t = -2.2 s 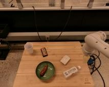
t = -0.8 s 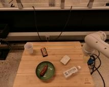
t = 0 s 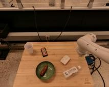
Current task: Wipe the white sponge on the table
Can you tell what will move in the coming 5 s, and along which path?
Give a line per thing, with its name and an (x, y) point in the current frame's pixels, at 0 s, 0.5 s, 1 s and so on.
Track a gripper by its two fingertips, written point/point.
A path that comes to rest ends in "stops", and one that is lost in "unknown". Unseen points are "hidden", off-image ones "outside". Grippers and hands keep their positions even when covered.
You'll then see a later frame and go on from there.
robot's right gripper: (80, 63)/(76, 51) (77, 62)/(72, 51) (75, 62)/(69, 52) (74, 63)/(67, 53) (73, 63)/(66, 54) (73, 64)/(65, 54) (72, 64)/(64, 55) (72, 64)/(63, 56) (72, 64)/(63, 57) (72, 64)/(63, 57) (72, 64)/(62, 58)

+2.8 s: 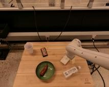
robot's right gripper: (72, 64)/(64, 55) (72, 64)/(64, 56) (72, 64)/(63, 57) (72, 64)/(63, 57) (72, 64)/(62, 58) (72, 63)/(62, 58) (71, 63)/(61, 58) (71, 63)/(61, 58) (70, 63)/(60, 58) stops

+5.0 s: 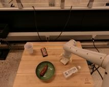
white sponge: (65, 60) (65, 59) (65, 59) (64, 58) (64, 58) (64, 58) (63, 57) (63, 57) (63, 56) (62, 56) (62, 55)
robot's right gripper: (70, 62)/(60, 58) (70, 62)/(60, 58) (68, 62)/(61, 59) (66, 59)/(64, 58) (64, 57)/(63, 57) (65, 56)/(64, 56) (64, 55)/(63, 55) (64, 54)/(63, 54) (64, 54)/(64, 53) (65, 53)/(65, 53) (65, 53)/(65, 53)

